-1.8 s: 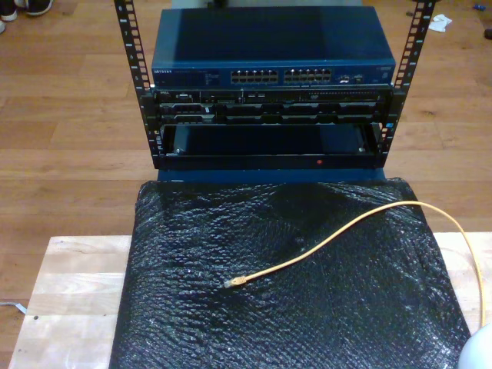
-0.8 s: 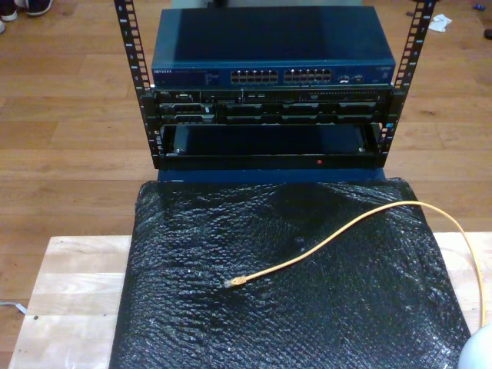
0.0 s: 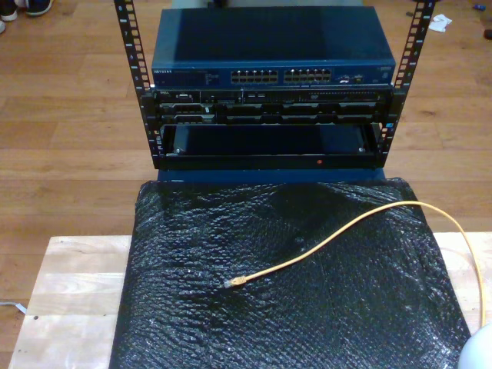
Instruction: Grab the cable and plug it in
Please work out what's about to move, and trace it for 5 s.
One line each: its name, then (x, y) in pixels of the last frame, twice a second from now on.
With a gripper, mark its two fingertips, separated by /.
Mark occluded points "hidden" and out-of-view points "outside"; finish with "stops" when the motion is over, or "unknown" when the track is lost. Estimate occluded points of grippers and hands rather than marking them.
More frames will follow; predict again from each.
left gripper: outside outside outside outside outside outside outside outside (54, 359)/(21, 367) (70, 344)/(39, 367) (72, 348)/(41, 367)

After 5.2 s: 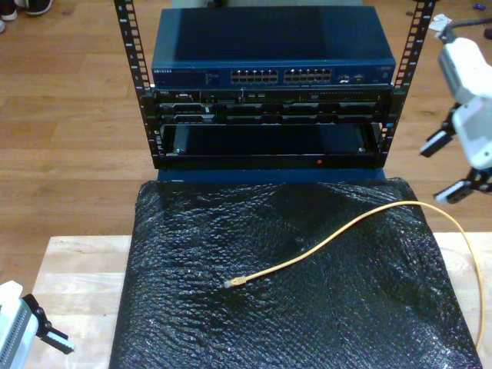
right gripper: (422, 152)/(437, 199) (372, 151)/(389, 199) (327, 166)/(345, 214) (284, 194)/(303, 242) (252, 228)/(272, 273) (244, 247)/(259, 291) (241, 263)/(249, 304) (242, 269)/(251, 307) (242, 271)/(250, 305) (241, 272)/(246, 301) (242, 276)/(245, 293)

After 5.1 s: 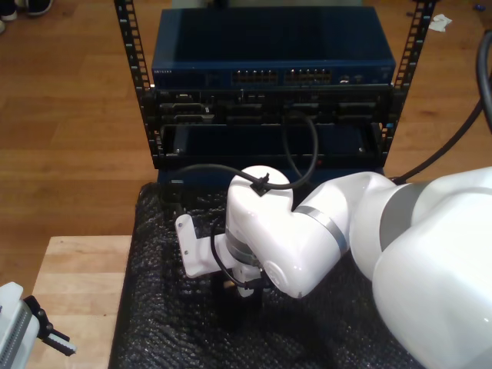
yellow ethernet cable: (363, 218) (363, 218) (363, 218) (365, 218) (368, 217) (372, 213) (377, 212) (390, 218) (397, 227) (395, 227) (390, 223)
left gripper: (74, 351)/(43, 367) (74, 351)/(43, 367) (74, 351)/(43, 367) (74, 351)/(43, 367) (74, 351)/(43, 367) (85, 339)/(57, 367) (119, 311)/(100, 367) (190, 275)/(172, 332) (230, 225)/(223, 279) (254, 190)/(249, 240) (264, 177)/(261, 227)
right gripper: (242, 277)/(245, 291) (244, 278)/(246, 288) (245, 278)/(247, 288) (248, 278)/(251, 288) (254, 276)/(257, 286) (259, 249)/(262, 259) (270, 234)/(272, 244) (292, 228)/(295, 240) (308, 225)/(311, 238) (305, 211)/(307, 225) (292, 201)/(294, 215)

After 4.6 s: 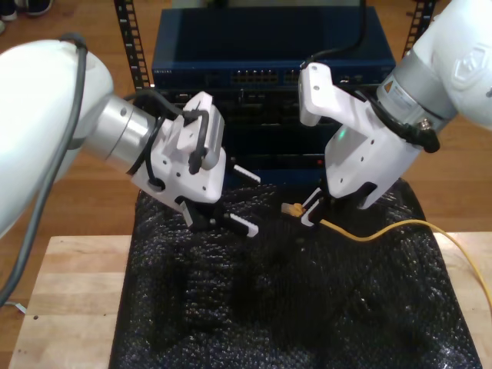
yellow ethernet cable: (394, 226) (389, 222) (385, 218) (387, 217) (389, 217) (389, 216) (390, 215) (390, 212) (388, 209) (384, 208) (381, 209)
left gripper: (259, 181)/(255, 231) (266, 175)/(263, 226) (271, 170)/(269, 219) (272, 168)/(270, 212) (273, 171)/(271, 205) (274, 176)/(273, 199) (274, 181)/(272, 196) (272, 175)/(272, 189) (266, 168)/(265, 182) (256, 163)/(255, 175) (247, 158)/(244, 168)
right gripper: (303, 207)/(305, 221) (288, 199)/(291, 213) (279, 192)/(281, 205) (283, 187)/(285, 201) (286, 184)/(288, 198) (286, 184)/(288, 198) (286, 186)/(288, 199) (289, 158)/(292, 198) (291, 129)/(296, 182) (294, 106)/(301, 166) (301, 86)/(310, 156)

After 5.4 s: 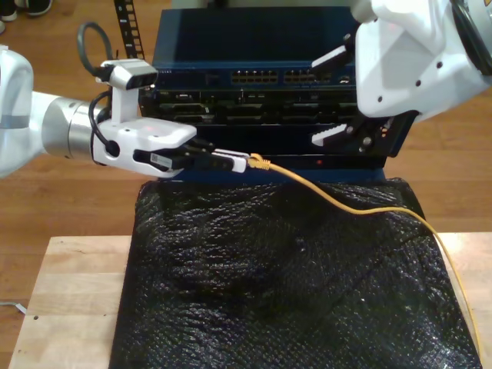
yellow ethernet cable: (381, 210) (375, 200) (370, 196) (366, 201) (362, 204) (360, 202) (358, 202) (358, 203) (359, 200) (359, 197) (357, 203)
left gripper: (249, 156)/(244, 165) (239, 139)/(233, 147) (229, 130)/(223, 138) (219, 135)/(212, 141) (211, 137)/(204, 142) (207, 134)/(200, 139) (204, 132)/(198, 137) stops
right gripper: (312, 65)/(314, 140) (303, 58)/(306, 136) (284, 60)/(291, 140) (253, 76)/(268, 158) (229, 88)/(249, 168) (216, 96)/(235, 166) (208, 105)/(223, 162) (206, 112)/(218, 157) (207, 113)/(216, 152) (203, 114)/(212, 149) (197, 118)/(206, 151)

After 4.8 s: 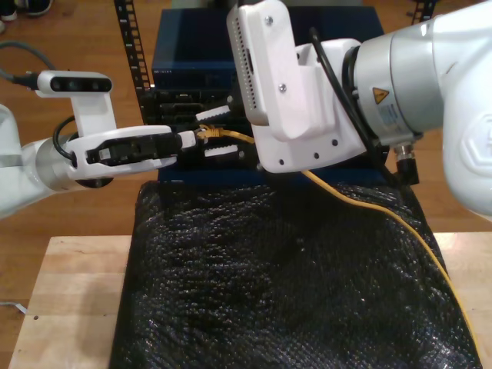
yellow ethernet cable: (357, 203) (357, 203) (358, 200) (360, 193) (360, 190) (360, 191) (373, 182) (389, 171) (406, 168) (412, 174) (411, 174)
left gripper: (201, 133)/(194, 138) (201, 133)/(194, 138) (200, 133)/(193, 138) (200, 133)/(193, 139) (204, 136)/(181, 141) (212, 138)/(165, 143) (218, 135)/(168, 141) (223, 125)/(185, 133) (222, 136)/(199, 145) (204, 156)/(192, 171) (138, 186)/(125, 216)
right gripper: (197, 118)/(205, 153) (198, 118)/(206, 149) (200, 117)/(207, 147) (201, 119)/(206, 143) (200, 122)/(205, 142) (199, 117)/(204, 136) (224, 91)/(226, 110) (258, 64)/(257, 82) (292, 58)/(290, 75) (304, 67)/(302, 82) (303, 69)/(301, 84)

